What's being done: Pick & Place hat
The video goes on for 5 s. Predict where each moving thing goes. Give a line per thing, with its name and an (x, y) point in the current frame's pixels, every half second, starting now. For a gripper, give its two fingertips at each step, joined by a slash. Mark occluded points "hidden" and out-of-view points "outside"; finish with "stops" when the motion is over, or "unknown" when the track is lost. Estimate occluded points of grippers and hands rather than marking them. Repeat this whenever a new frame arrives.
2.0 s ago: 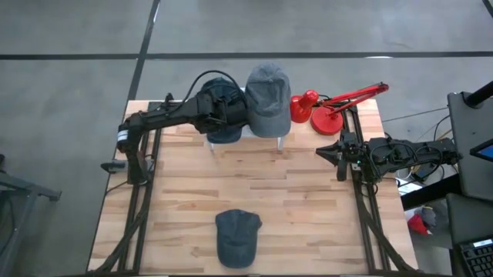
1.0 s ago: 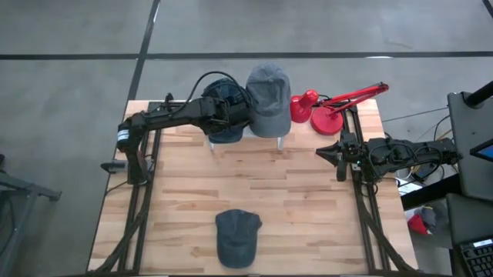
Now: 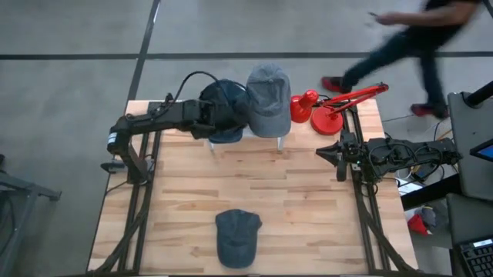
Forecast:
dark blue baseball cap: (237, 239) (237, 239) (237, 239) (237, 239) (237, 239) (237, 239) (238, 239) (239, 237) (242, 226) (239, 190) (225, 129)
robot's left gripper: (226, 104)/(236, 101) (245, 164)/(255, 168) (247, 217)/(255, 219) (247, 233)/(255, 232) (238, 243)/(249, 241) (236, 234)/(247, 233) (235, 237)/(245, 235) (239, 235)/(240, 235) (240, 224)/(240, 224) (240, 185)/(240, 185) (222, 115)/(222, 115)

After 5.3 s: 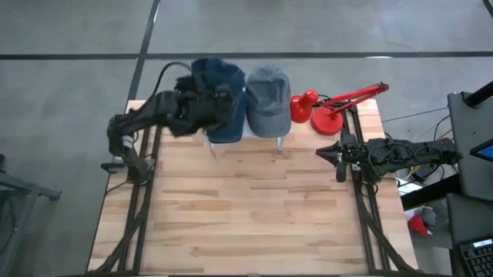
dark blue baseball cap: (216, 92) (220, 95) (223, 102) (227, 109) stops
robot's left gripper: (209, 83)/(209, 83) (214, 84)/(214, 84) (218, 90)/(219, 90) (221, 100)/(222, 99) (222, 100)/(224, 99) (215, 98)/(225, 93) (204, 93)/(217, 93) (201, 103)/(214, 107) (215, 128)/(224, 136) (204, 138)/(209, 146) (197, 145)/(200, 150)

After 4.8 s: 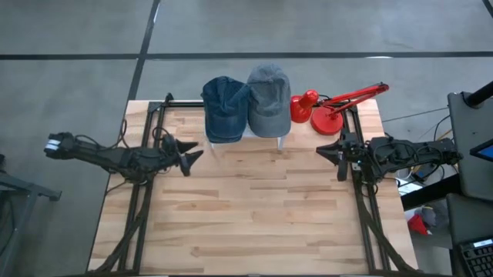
robot's left gripper: (197, 142)/(201, 149) (196, 150)/(195, 159) (193, 155)/(190, 165) (192, 159)/(189, 171) stops
robot's right gripper: (316, 150)/(316, 149) (322, 149)/(322, 147) (327, 148)/(327, 146) (321, 158)/(321, 156) (318, 164)/(318, 162) stops

